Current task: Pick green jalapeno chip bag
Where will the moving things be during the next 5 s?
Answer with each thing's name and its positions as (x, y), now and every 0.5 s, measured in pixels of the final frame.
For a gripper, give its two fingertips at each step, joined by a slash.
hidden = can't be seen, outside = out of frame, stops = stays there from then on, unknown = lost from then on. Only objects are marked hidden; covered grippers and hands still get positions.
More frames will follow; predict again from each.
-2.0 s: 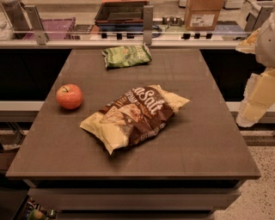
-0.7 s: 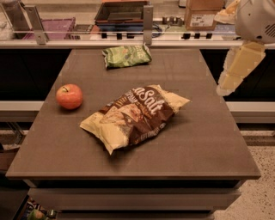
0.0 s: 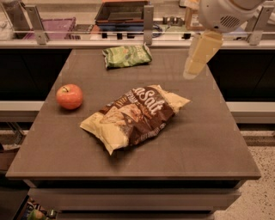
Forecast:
robot gripper with yellow fingers: (189, 77)/(185, 3) (172, 72)/(172, 3) (166, 69)/(167, 3) (166, 66)/(166, 3) (161, 60)/(160, 4) (157, 57)/(154, 5) (153, 56)/(147, 7) (150, 57)/(143, 12) (146, 59)/(139, 17) (143, 57)/(138, 15) (137, 55)/(134, 12)

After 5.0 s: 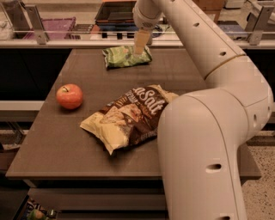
robot gripper with yellow fingers: (137, 55)/(134, 12) (135, 60)/(133, 20) (134, 65)/(132, 27) (135, 71)/(133, 34) (136, 68)/(133, 32) (136, 66)/(133, 31) (136, 67)/(134, 33) (135, 63)/(133, 37) (135, 55)/(133, 42) stops

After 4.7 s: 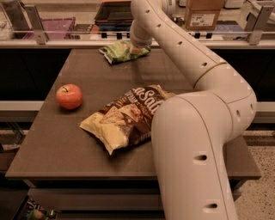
robot gripper with yellow fingers: (134, 54)/(132, 43) (134, 54)/(132, 43) (133, 55)/(132, 44) (133, 57)/(131, 44) (133, 58)/(131, 44) (132, 60)/(130, 45) (132, 60)/(130, 45) (133, 58)/(130, 46) (132, 56)/(130, 47) (131, 55)/(130, 47) (131, 51)/(130, 44)

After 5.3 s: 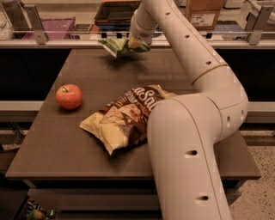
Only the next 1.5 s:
green jalapeno chip bag: (124, 46) (124, 38) (124, 28) (124, 20)
robot gripper with yellow fingers: (131, 48)/(130, 41) (132, 39)/(131, 33) (133, 28)/(131, 22) (134, 20)/(132, 13)

